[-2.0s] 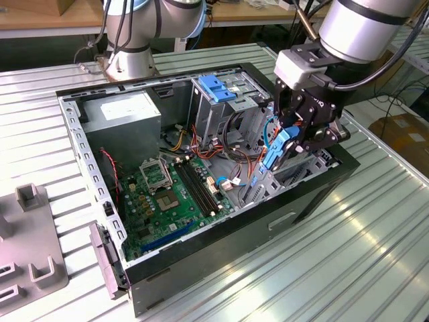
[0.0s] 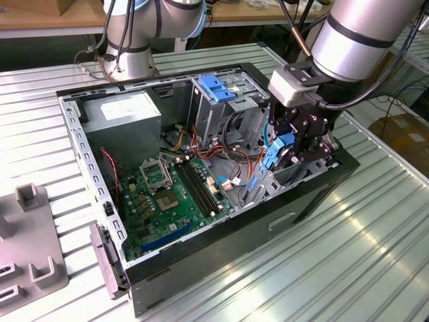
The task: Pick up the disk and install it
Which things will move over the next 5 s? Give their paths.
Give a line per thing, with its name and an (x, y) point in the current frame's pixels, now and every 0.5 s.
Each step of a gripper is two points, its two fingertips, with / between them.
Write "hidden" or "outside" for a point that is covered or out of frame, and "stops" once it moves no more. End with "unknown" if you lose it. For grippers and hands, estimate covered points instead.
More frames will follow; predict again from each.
hard disk in blue caddy: (288, 156) (288, 156) (288, 156) (289, 155) (289, 155) (287, 158) (276, 173) stops
gripper: (278, 151)/(288, 163) (277, 150)/(289, 164) (278, 149)/(290, 163) (280, 144)/(293, 159) (283, 140)/(295, 155) (284, 136)/(298, 151) (285, 135)/(298, 150) (288, 139)/(294, 146) (291, 143)/(291, 143) stops

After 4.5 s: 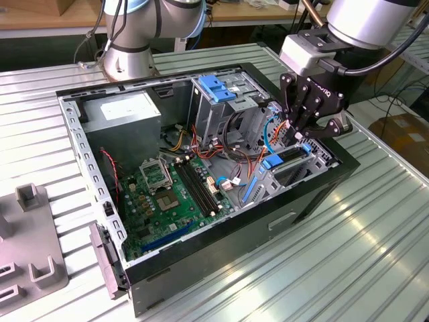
gripper: (291, 143)/(291, 143) (291, 142)/(291, 143) (291, 142)/(291, 142) (294, 141)/(294, 141) (297, 140)/(297, 140) (302, 138)/(302, 138) (308, 136)/(308, 136) (312, 134)/(313, 134) (316, 132)/(316, 133) (319, 131)/(319, 132) (320, 131)/(320, 131)

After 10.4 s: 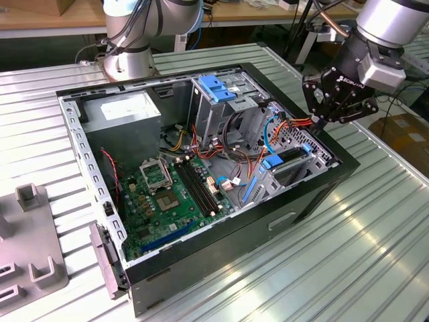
gripper: (316, 130)/(316, 130) (318, 127)/(318, 127) (317, 124)/(317, 124) (317, 123)/(317, 123) (317, 122)/(318, 122) (314, 119)/(321, 120) (313, 118)/(320, 118) stops

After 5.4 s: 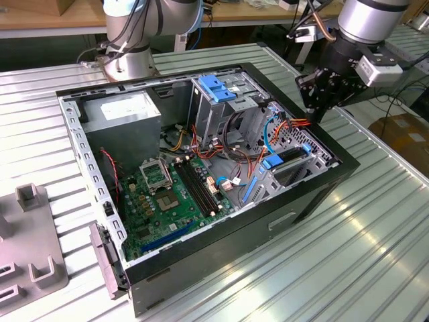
gripper: (310, 118)/(317, 117) (312, 118)/(315, 118) (313, 118)/(316, 118) (311, 118)/(314, 118) (311, 119)/(314, 119) (312, 120)/(315, 120) (312, 120)/(316, 121) (309, 122)/(313, 122) (309, 122)/(312, 123) stops

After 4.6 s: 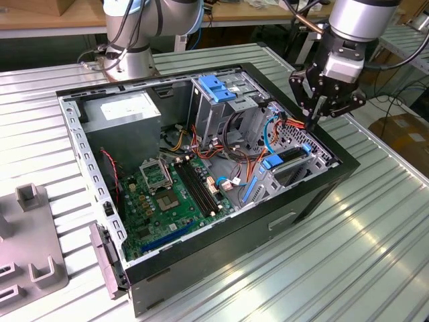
gripper: (309, 124)/(313, 125) (310, 125)/(313, 126) (310, 126)/(313, 127) (310, 126)/(313, 128) (310, 127)/(313, 129) (309, 128)/(312, 129) (306, 129)/(309, 131) (302, 131)/(305, 133) stops

